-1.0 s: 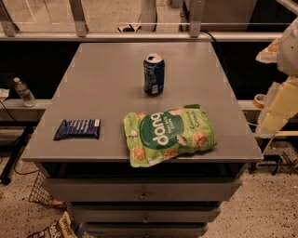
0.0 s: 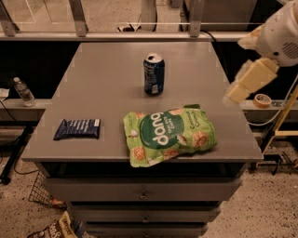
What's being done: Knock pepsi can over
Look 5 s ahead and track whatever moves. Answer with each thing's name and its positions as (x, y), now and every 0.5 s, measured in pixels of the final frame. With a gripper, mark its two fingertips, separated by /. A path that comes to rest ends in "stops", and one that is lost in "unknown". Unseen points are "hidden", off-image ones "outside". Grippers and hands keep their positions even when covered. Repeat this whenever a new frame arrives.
blue Pepsi can: (154, 75) (154, 75) (154, 75) (154, 75) (154, 75) (154, 75) (154, 74) (155, 73) (158, 72) (168, 71) (173, 73)
robot gripper: (227, 101)/(239, 43) (194, 83)/(217, 38) (175, 75)/(198, 39) (161, 73)/(183, 42) (151, 77)/(170, 47) (142, 79)/(159, 50) (142, 76)/(153, 56) (143, 73)/(149, 62) (145, 73)/(150, 62) (157, 76)/(160, 64) (165, 80)/(164, 68)

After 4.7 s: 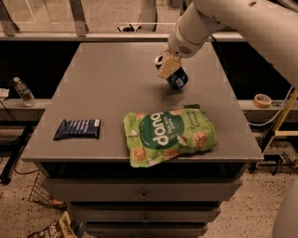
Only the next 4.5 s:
blue Pepsi can: (171, 71) (175, 74) (171, 77) (164, 79) (157, 82) (152, 83) (150, 83) (150, 83) (149, 84) (152, 88)
robot gripper: (161, 77)/(163, 65) (167, 82)/(165, 69) (166, 87)/(160, 73) (161, 92)/(151, 76) (155, 96)/(142, 79) (150, 99)/(136, 82) (148, 99)/(133, 83) (147, 100)/(132, 83) (146, 101)/(131, 83) (154, 106)/(122, 73)

